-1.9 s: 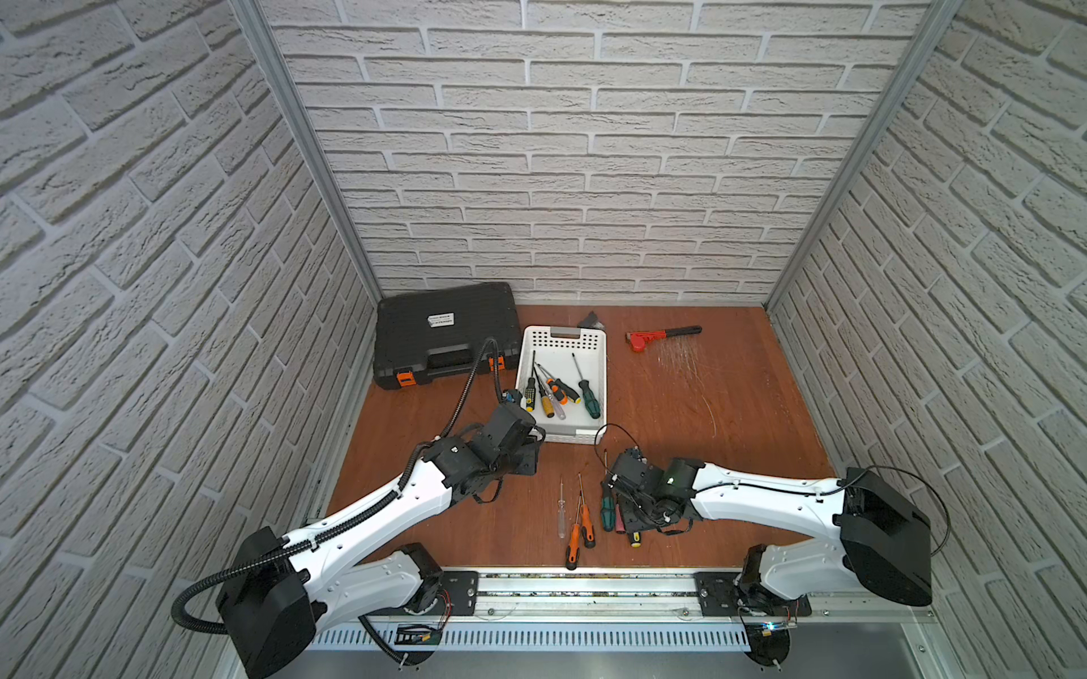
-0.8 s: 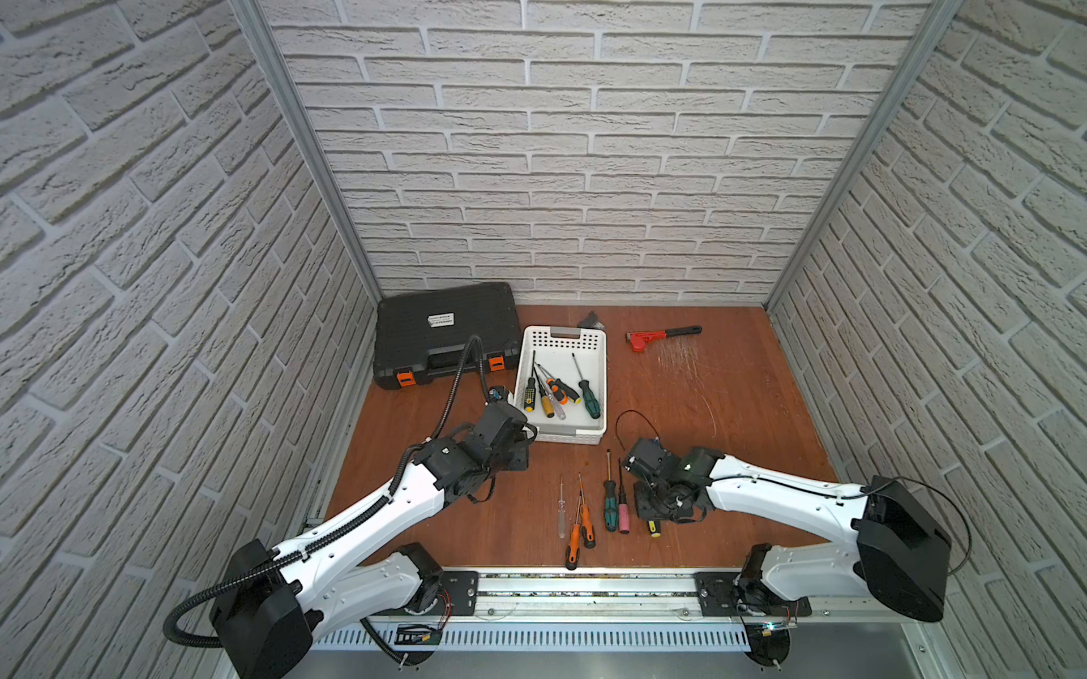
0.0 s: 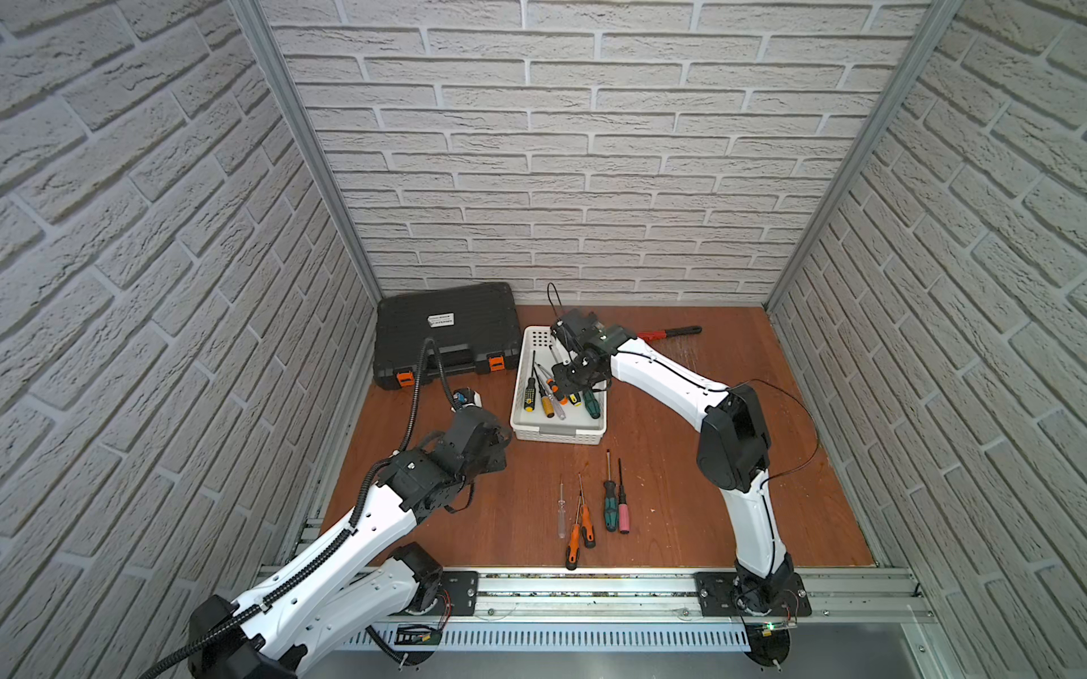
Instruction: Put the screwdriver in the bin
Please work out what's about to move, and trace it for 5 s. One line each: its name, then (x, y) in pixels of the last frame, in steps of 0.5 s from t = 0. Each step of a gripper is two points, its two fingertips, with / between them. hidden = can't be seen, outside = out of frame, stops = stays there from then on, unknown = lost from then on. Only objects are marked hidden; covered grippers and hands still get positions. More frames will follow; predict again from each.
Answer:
black and yellow screwdriver: (564, 379) (571, 389) (569, 398) stops
thin clear screwdriver: (562, 511) (562, 511) (562, 511) (562, 511) (562, 511) (562, 511) (562, 511) (562, 511) (560, 511) (533, 506) hidden
left gripper: (491, 467)/(504, 467) (491, 470)/(504, 470) (491, 470)/(504, 470) (496, 470)/(510, 469) (525, 499)/(540, 498) (547, 522)/(563, 524) (554, 525)/(571, 526) (555, 525)/(569, 526) (557, 523)/(566, 525) (530, 520)/(539, 520) (527, 416)/(535, 416)
right gripper: (562, 387)/(572, 384) (571, 396)/(581, 392) (568, 403)/(579, 398) (566, 400)/(581, 395) (581, 392)/(593, 394) (609, 419)/(622, 429) (617, 431)/(630, 443) (618, 435)/(632, 446) (620, 431)/(632, 445) (620, 419)/(632, 433) (610, 407)/(623, 421)

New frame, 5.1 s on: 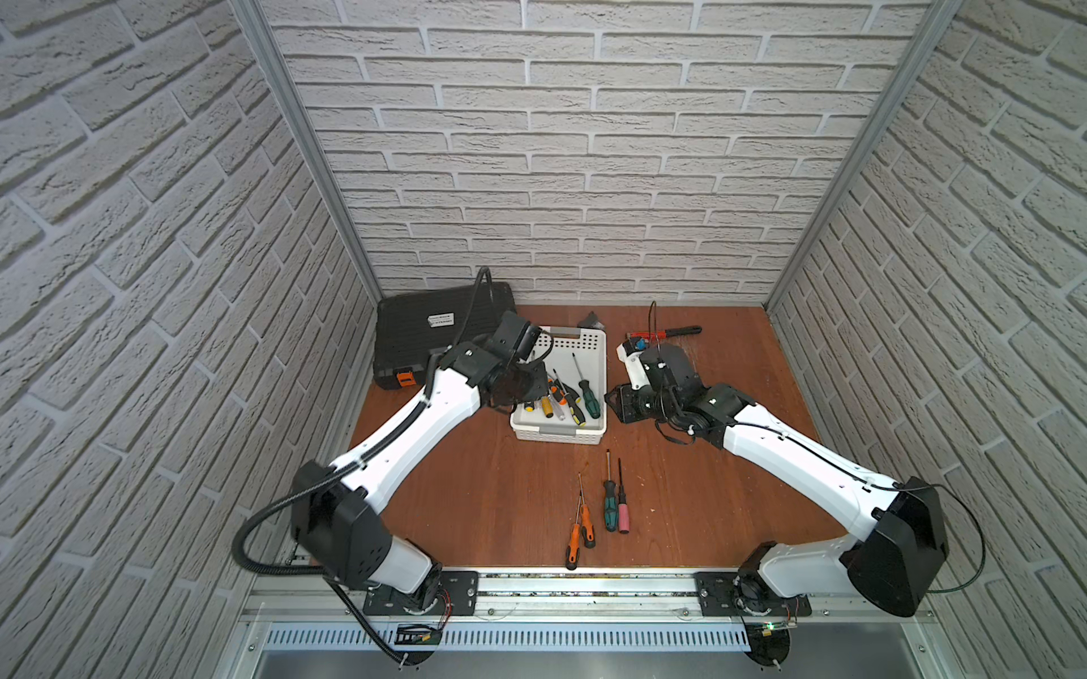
pink-handled screwdriver: (622, 497) (622, 497) (622, 497) (622, 497) (622, 497) (622, 498) (624, 499) (625, 482) (618, 396) (574, 373) (571, 385)
left gripper: (527, 401)/(535, 401) (533, 397)/(542, 397) (532, 398)/(545, 398) (535, 398)/(551, 398) (538, 447)/(553, 448) (534, 473)/(547, 475) (530, 472)/(544, 474) (524, 472)/(538, 473) (505, 473)/(518, 472) (493, 479)/(507, 479) (491, 482)/(504, 482)
right gripper: (608, 406)/(622, 419) (610, 414)/(623, 428) (611, 415)/(625, 429) (619, 431)/(633, 445) (622, 486)/(636, 493) (619, 514)/(635, 515) (621, 516)/(634, 516) (622, 501)/(634, 499) (615, 416)/(626, 416) (574, 389)/(586, 385) (569, 396)/(581, 393)

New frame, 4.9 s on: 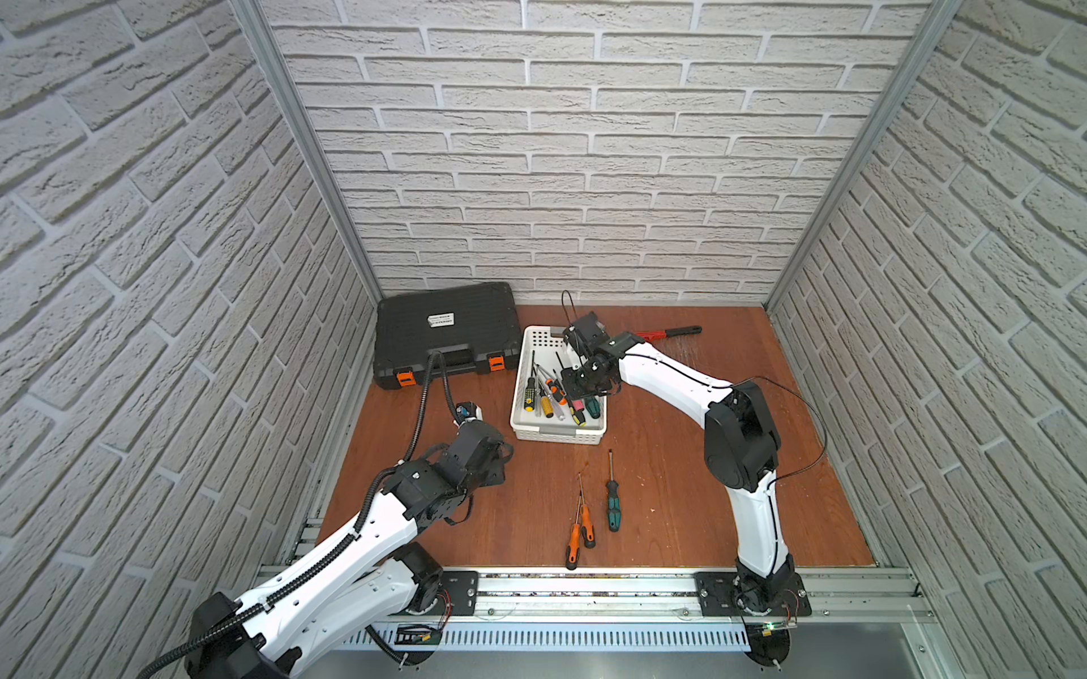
long orange and black screwdriver: (574, 535) (574, 535) (574, 535) (574, 535) (574, 535) (574, 535) (574, 535) (573, 535) hidden (547, 389) (550, 388)
left gripper: (491, 482)/(504, 482) (491, 480)/(504, 480) (493, 469)/(506, 469) (516, 483)/(531, 482) (541, 508)/(557, 507) (557, 536)/(575, 537) (564, 549)/(583, 550) (565, 553)/(579, 554) (551, 551)/(563, 552) (541, 438)/(553, 437) (543, 403)/(555, 401)
right gripper: (569, 396)/(581, 392) (572, 399)/(584, 396) (571, 402)/(588, 397) (578, 395)/(593, 395) (591, 396)/(604, 402) (597, 405)/(609, 414) (603, 409)/(615, 419) (607, 413)/(619, 423) (607, 411)/(619, 423) (606, 404)/(618, 416) (613, 405)/(627, 419)

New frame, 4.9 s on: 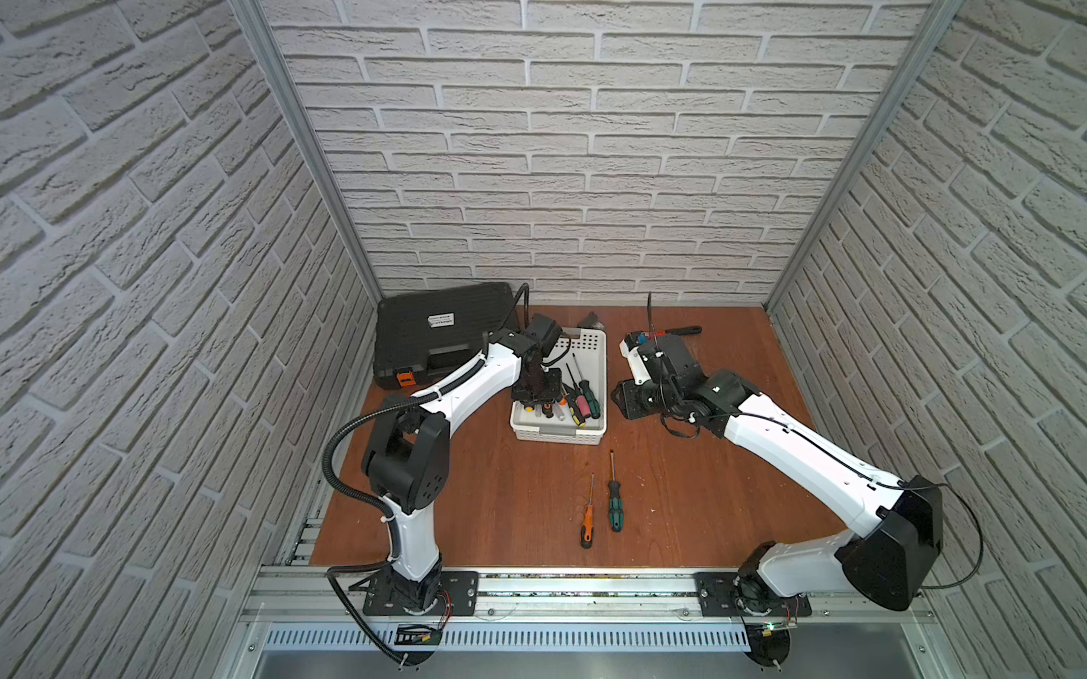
green-handled screwdriver: (615, 496) (615, 496) (615, 496) (615, 496) (615, 496) (615, 496) (615, 496) (624, 501) (622, 437) (586, 384) (566, 389)
left gripper: (542, 402)/(554, 401) (548, 405)/(561, 403) (548, 401)/(564, 399) (544, 423)/(561, 422) (538, 463)/(555, 464) (533, 486)/(548, 488) (532, 484)/(547, 486) (529, 484)/(544, 485) (522, 483)/(537, 483) (513, 483)/(529, 482) (510, 483)/(525, 481)
right gripper: (613, 404)/(627, 418) (613, 409)/(627, 422) (613, 412)/(627, 425) (622, 438)/(636, 452) (619, 480)/(634, 487) (606, 508)/(624, 508) (609, 512)/(622, 511) (621, 515)/(633, 514) (618, 453)/(630, 452) (583, 400)/(595, 398) (562, 402)/(574, 399)

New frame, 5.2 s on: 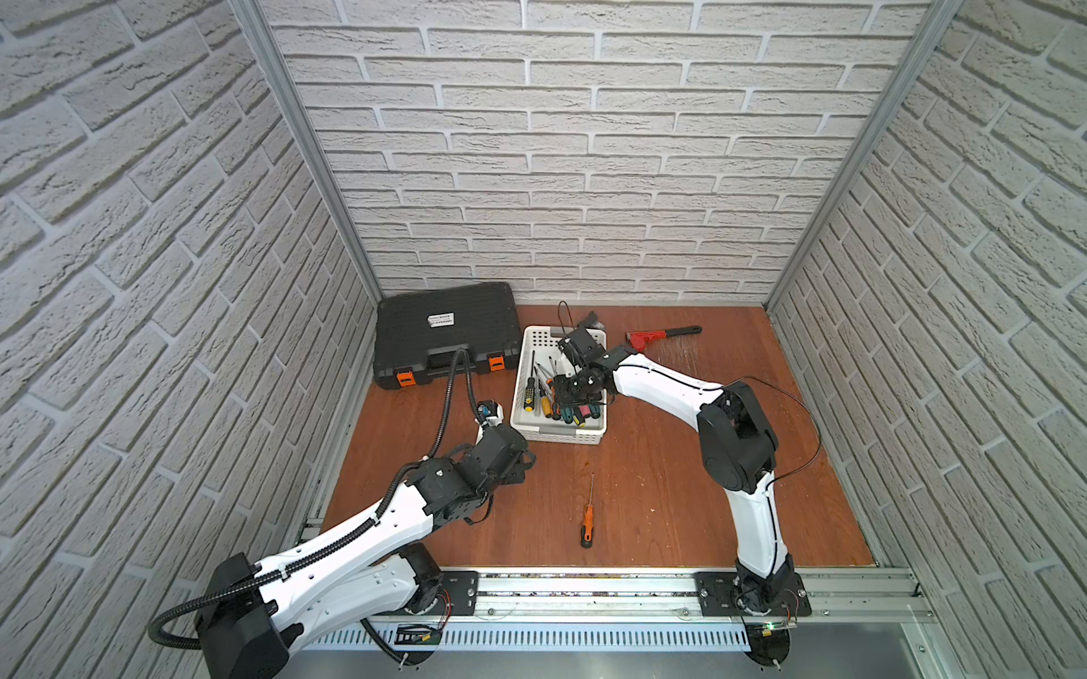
orange and black screwdriver: (588, 514) (588, 514) (588, 514) (588, 514) (588, 514) (591, 514) (585, 508) (572, 474) hidden (540, 394) (540, 397)
left gripper: (510, 482)/(525, 480) (511, 482)/(527, 480) (520, 489)/(535, 489) (555, 525)/(572, 524) (580, 535)/(600, 535) (583, 536)/(601, 538) (578, 530)/(590, 532) (562, 499)/(574, 500) (544, 410)/(556, 410) (531, 407)/(543, 408) (528, 411)/(543, 412)
right gripper: (559, 406)/(571, 402) (555, 407)/(572, 404) (555, 389)/(571, 390) (589, 401)/(602, 411) (623, 422)/(635, 436) (632, 428)/(644, 445) (632, 427)/(643, 444) (630, 422)/(642, 439) (612, 410)/(624, 425) stops

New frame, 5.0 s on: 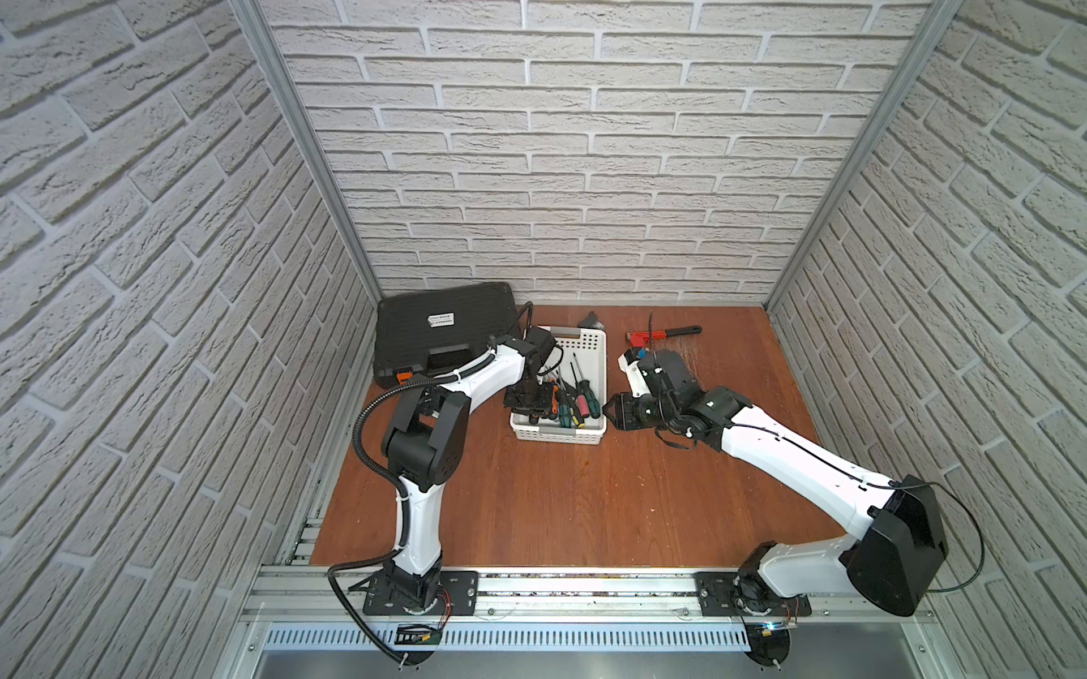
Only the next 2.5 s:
left gripper: (528, 411)/(543, 412) (527, 390)/(543, 390) (474, 396)/(474, 373) (453, 431)/(453, 411) (453, 424)/(452, 402) (455, 421)/(453, 399)
right gripper: (606, 412)/(620, 428) (608, 409)/(622, 424) (649, 368)/(654, 392) (690, 401)/(691, 421) (684, 412)/(684, 435) (681, 402)/(681, 424)

